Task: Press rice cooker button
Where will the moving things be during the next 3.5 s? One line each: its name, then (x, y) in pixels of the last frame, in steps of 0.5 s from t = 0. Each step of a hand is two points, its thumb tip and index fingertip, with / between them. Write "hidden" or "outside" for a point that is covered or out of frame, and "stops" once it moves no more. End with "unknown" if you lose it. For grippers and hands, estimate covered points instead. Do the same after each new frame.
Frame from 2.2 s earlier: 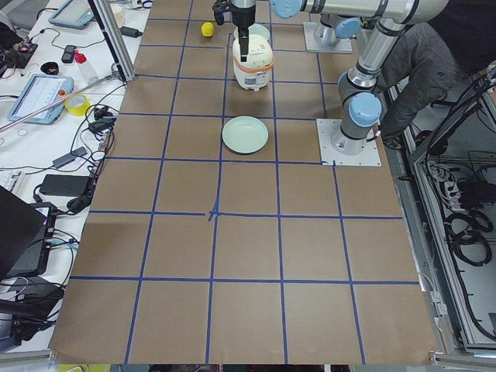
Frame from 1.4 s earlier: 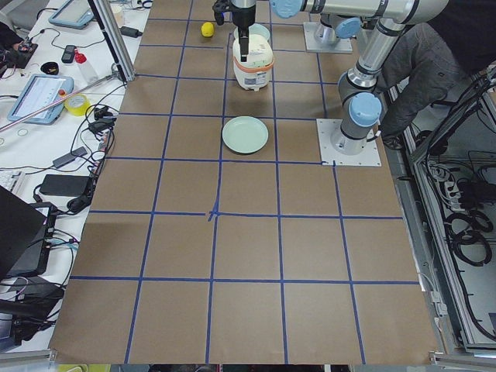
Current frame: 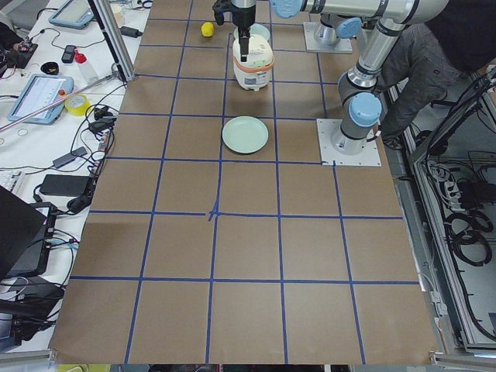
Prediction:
white rice cooker lid: (254, 50) (257, 45) (260, 40) stops
human hand: outside outside (491, 42)/(494, 36) (464, 61)/(468, 58) (410, 99)/(416, 100) outside outside outside

